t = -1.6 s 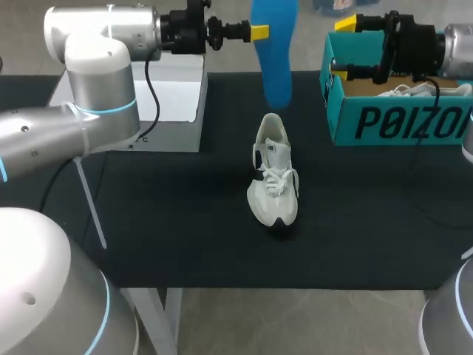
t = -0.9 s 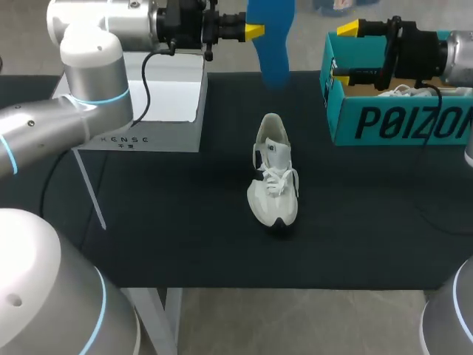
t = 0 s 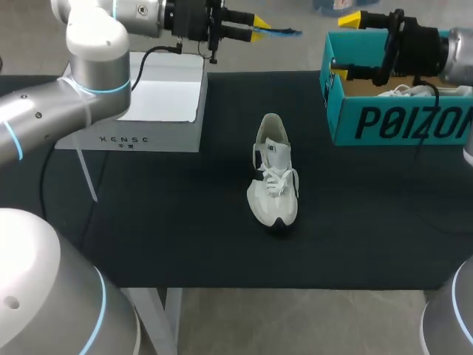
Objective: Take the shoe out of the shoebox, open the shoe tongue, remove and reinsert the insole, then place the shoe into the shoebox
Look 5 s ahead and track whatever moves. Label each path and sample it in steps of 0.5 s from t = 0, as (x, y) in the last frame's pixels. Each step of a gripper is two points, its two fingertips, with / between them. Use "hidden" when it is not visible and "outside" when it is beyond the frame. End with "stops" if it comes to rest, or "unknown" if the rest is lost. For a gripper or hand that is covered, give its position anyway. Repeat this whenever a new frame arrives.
black and blue insole: (279, 32) (282, 33) (285, 34) (290, 39) (295, 41) (298, 36) (300, 33) (300, 34) (299, 38) (297, 42) (286, 47)
robot's left gripper: (270, 32)/(270, 35) (271, 28)/(271, 30) (277, 37)/(277, 39) (282, 43)/(282, 45) (289, 39)/(289, 41) (287, 36)/(286, 49) (244, 50)/(231, 82) (200, 81)/(180, 108) (190, 81)/(170, 109) stops
robot's right gripper: (337, 24)/(330, 63) (333, 19)/(326, 58) (326, 19)/(320, 57) (307, 25)/(308, 50) (296, 37)/(297, 49) (297, 38)/(297, 40) (300, 34)/(300, 36) (301, 34)/(301, 36) (300, 35)/(300, 36) (297, 46)/(298, 46) (293, 49)/(294, 49)

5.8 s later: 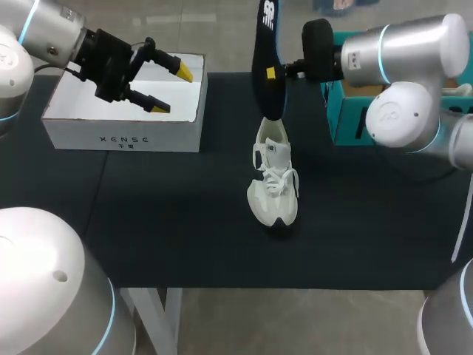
black and blue insole: (269, 55) (269, 57) (265, 67) (270, 73) (272, 85) (272, 100) (274, 114) (275, 119) (274, 121) (275, 132) (272, 143)
robot's right gripper: (268, 73)/(269, 72) (268, 74)/(269, 74) (263, 81)/(264, 81) (268, 87)/(269, 87) (273, 99)/(274, 99) (271, 116)/(271, 116) (269, 131)/(270, 131) (269, 119)/(275, 117) (268, 137)/(268, 136) (269, 122)/(276, 120) (267, 131)/(268, 131)

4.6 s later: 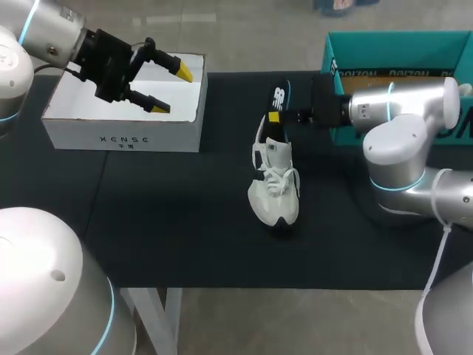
black and blue insole: (275, 132) (271, 146) (274, 148) (270, 156) (271, 162) (271, 165) (272, 172) stops
robot's right gripper: (269, 117)/(275, 116) (265, 138)/(266, 137) (269, 122)/(278, 120) (267, 131)/(267, 131) (268, 135)/(273, 134) (269, 127)/(270, 127) (265, 146)/(266, 146) (265, 138)/(273, 136) (262, 136)/(275, 133) (270, 133)/(270, 133) (272, 134)/(272, 134)

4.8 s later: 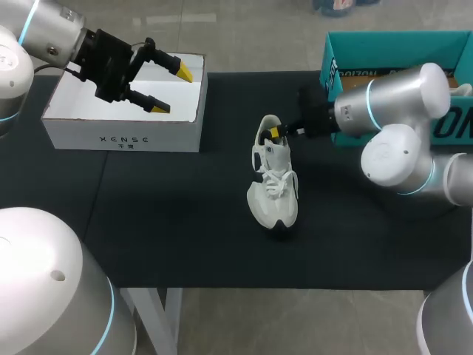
robot's right gripper: (272, 134)/(272, 134) (274, 133)/(281, 131) (266, 116)/(291, 117) (268, 116)/(292, 123) (264, 115)/(293, 119) (261, 117)/(293, 115) (273, 125)/(280, 123) (277, 124)/(277, 124) (278, 123)/(278, 123) (277, 133)/(277, 132) (276, 143)/(276, 143)

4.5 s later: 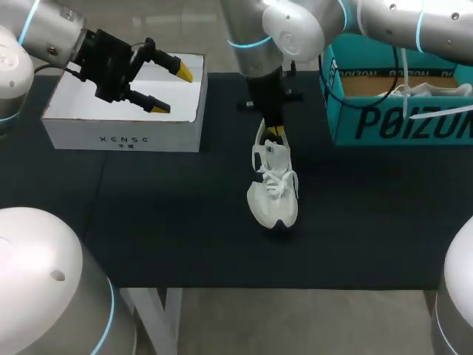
robot's right gripper: (277, 133)/(277, 132) (276, 143)/(276, 143) (273, 154)/(273, 154) (270, 147)/(270, 147) (271, 152)/(271, 152) (272, 152)/(272, 152) (275, 162)/(275, 162) (269, 162)/(269, 162) (273, 154)/(273, 154) (270, 159)/(274, 159) (257, 159)/(287, 159)

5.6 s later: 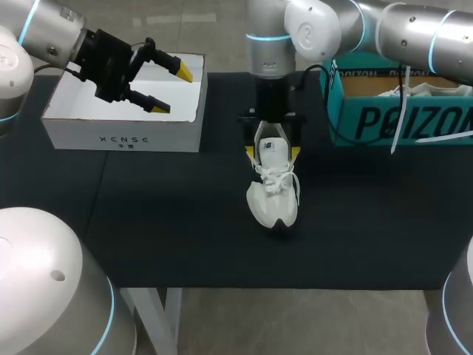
robot's right gripper: (254, 158)/(290, 158) (253, 160)/(289, 161) (251, 159)/(286, 160) (270, 161)/(278, 162) (273, 158)/(283, 158) (274, 151)/(282, 152) (274, 136)/(274, 136) (270, 132)/(270, 132) (274, 117)/(274, 116) (269, 117)/(268, 106) (274, 124)/(273, 113)

